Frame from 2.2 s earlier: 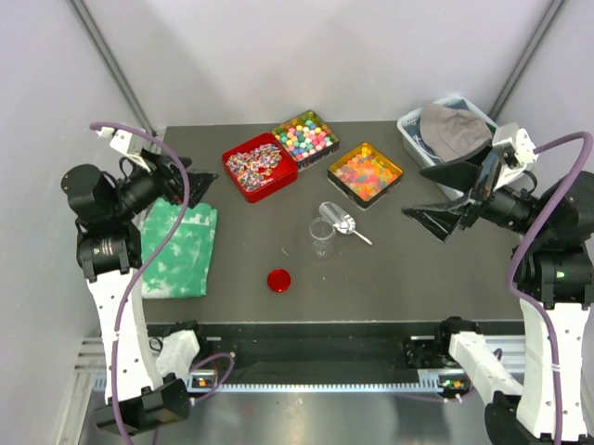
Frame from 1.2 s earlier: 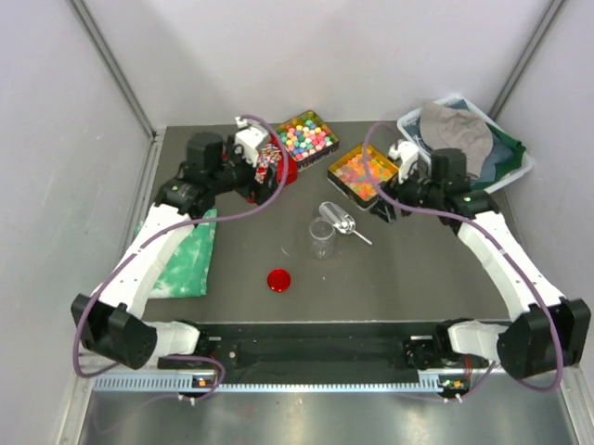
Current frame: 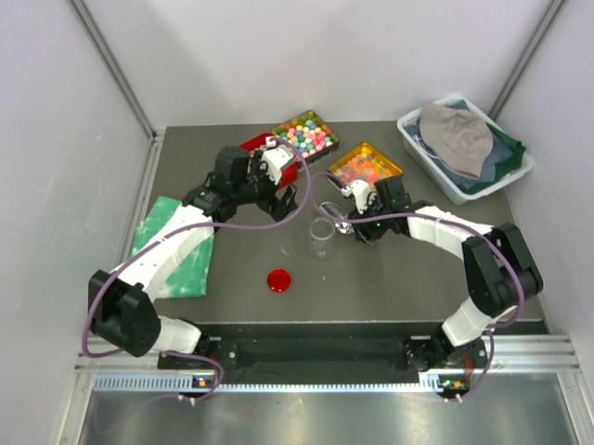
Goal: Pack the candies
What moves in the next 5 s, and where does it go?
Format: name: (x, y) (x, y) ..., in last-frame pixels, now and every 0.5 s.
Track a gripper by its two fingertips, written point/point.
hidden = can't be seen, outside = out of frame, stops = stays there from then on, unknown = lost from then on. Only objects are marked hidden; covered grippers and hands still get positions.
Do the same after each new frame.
metal scoop: (342, 221) (343, 219) (344, 218) (374, 222) (404, 226) (416, 230) stops
gold tin of gummy candies: (365, 175) (365, 175) (365, 175) (365, 175) (365, 175) (365, 175) (365, 175) (365, 175) (365, 175) (362, 180) (352, 195)
robot's left gripper: (276, 183)/(297, 205) (275, 183)/(296, 205) (275, 183)/(296, 205) (275, 183)/(296, 205) (276, 183)/(297, 204) (280, 184)/(300, 205) (271, 169)/(293, 188) (243, 160)/(268, 175) (243, 171)/(267, 185) (243, 177)/(267, 191) (241, 176)/(265, 191)
robot's right gripper: (356, 237)/(365, 228) (355, 232)/(362, 225) (358, 234)/(361, 232) (369, 231)/(369, 231) (419, 245)/(419, 245) (424, 251)/(437, 242) (413, 205)/(430, 193) (359, 181)/(370, 172) (345, 186)/(354, 177) (341, 192)/(343, 190) (335, 215)/(336, 215)

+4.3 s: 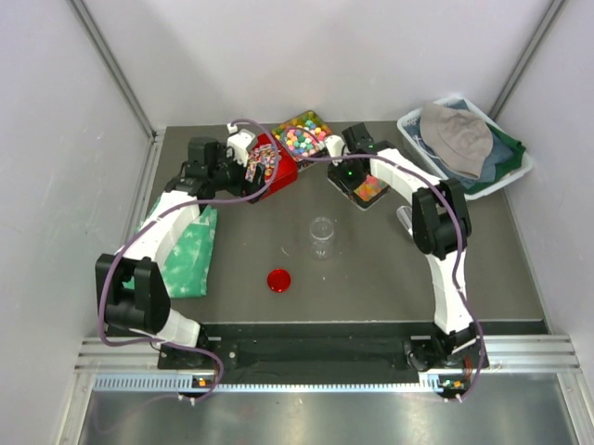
gold tin of gummy candies: (365, 175) (355, 190) (347, 199) (339, 206) stops
clear jar: (322, 237) (322, 237) (319, 240) (315, 243) (310, 250) (313, 253) (315, 255) (320, 259) (324, 263) stops
robot's left gripper: (244, 175)/(267, 189) (242, 176)/(266, 191) (241, 180)/(264, 196) (241, 183)/(264, 198) (249, 189)/(270, 205) (269, 208)/(287, 223) (286, 224)/(302, 240) (295, 231)/(310, 250) (298, 237)/(312, 257) (276, 203)/(295, 221) (240, 162)/(264, 177)
robot's right gripper: (343, 191)/(346, 188) (339, 206)/(340, 205) (327, 220)/(328, 219) (315, 225)/(318, 221) (319, 228)/(331, 213) (350, 195)/(367, 181) (389, 195)/(410, 182) (410, 200)/(432, 190) (412, 208)/(434, 197) (413, 212)/(439, 200) (417, 211)/(449, 196)

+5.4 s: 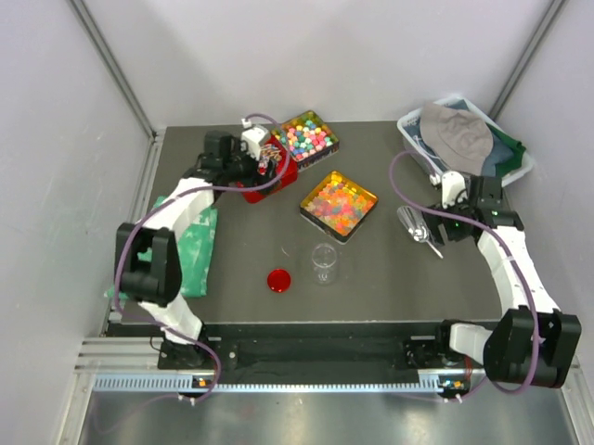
metal scoop: (417, 228) (417, 228) (417, 228) (417, 227) (404, 217) (385, 204) (367, 199) (352, 196) (345, 197) stops
robot's left gripper: (258, 169)/(279, 183) (290, 175)/(309, 190) (290, 175)/(309, 190) (290, 176)/(309, 190) (292, 175)/(311, 188) (313, 162)/(327, 171) (324, 175)/(334, 178) (331, 181)/(340, 185) (335, 184)/(341, 187) (338, 185)/(338, 185) (337, 190)/(337, 190)
robot's right gripper: (432, 236)/(459, 224) (428, 254)/(446, 243) (429, 249)/(439, 244) (428, 242)/(430, 241) (429, 236)/(429, 236) (402, 220)/(402, 220) (392, 205)/(392, 205) (381, 199)/(381, 199) (370, 202)/(370, 202) (369, 199)/(369, 199) (363, 209)/(371, 191)

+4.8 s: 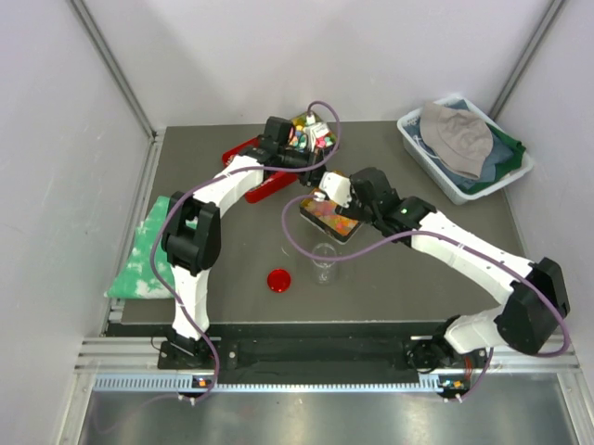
robot's left gripper: (337, 189)/(338, 189) (336, 190)/(336, 191) (338, 186)/(338, 186) (338, 187)/(338, 187) (337, 187)/(337, 188) (337, 186)/(337, 186) (337, 185)/(337, 186) (317, 168)/(322, 173) (297, 178)/(315, 186) (305, 171)/(321, 180) (305, 186)/(315, 192)
robot's right gripper: (363, 206)/(370, 190) (373, 211)/(379, 194) (364, 221)/(368, 210) (362, 214)/(366, 207) (363, 211)/(366, 204) (364, 205)/(366, 203) (364, 205)/(365, 204) (374, 202)/(374, 201) (408, 192)/(409, 190) (417, 191)/(417, 190) (421, 174)/(422, 173)

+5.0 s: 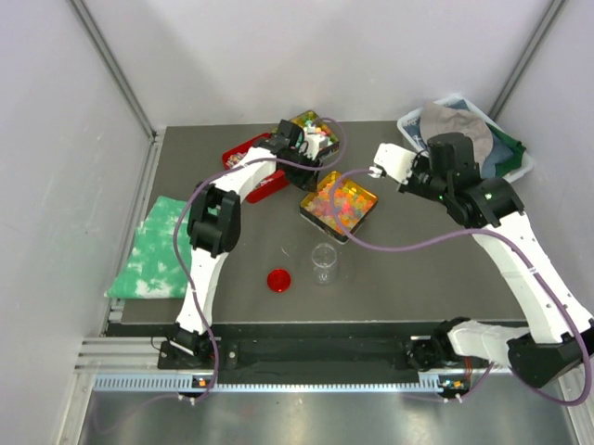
robot's left gripper: (305, 186)/(315, 192) (310, 189)/(314, 192) (312, 190)/(312, 190) (315, 183)/(315, 183) (321, 176)/(321, 176) stops
robot's right gripper: (421, 174)/(422, 173) (406, 182)/(406, 180) (401, 191)/(401, 190) (389, 193)/(389, 191) (384, 194)/(384, 193) (387, 187)/(387, 186) (382, 188)/(381, 186) (378, 191)/(377, 190) (377, 200)/(377, 199) (367, 209)/(367, 208) (361, 214)/(361, 213)

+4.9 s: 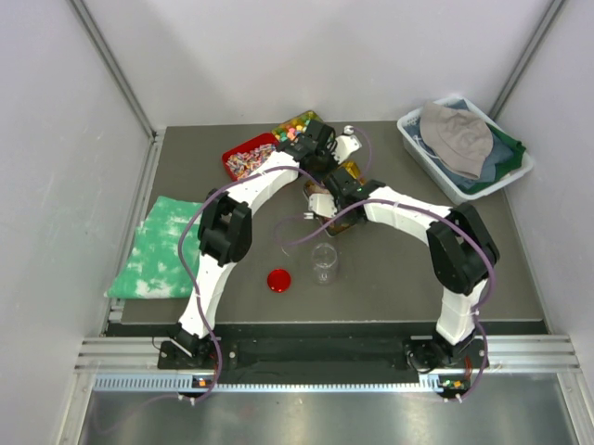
metal scoop: hidden hidden hidden hidden hidden hidden (360, 220) (356, 232) (356, 241) hidden hidden
robot's left gripper: (325, 176)/(325, 176) (323, 179)/(323, 179) (325, 179)/(325, 179) (320, 167)/(331, 178) (312, 149)/(333, 166) (278, 158)/(301, 167) (286, 187)/(305, 197) (284, 188)/(302, 200) (281, 189)/(299, 201) stops
robot's right gripper: (362, 214)/(362, 212) (357, 214)/(357, 213) (361, 209)/(361, 208) (367, 209)/(367, 207) (374, 216)/(375, 215) (382, 213)/(382, 212) (389, 218)/(389, 217) (385, 229)/(385, 227) (384, 234)/(384, 233) stops

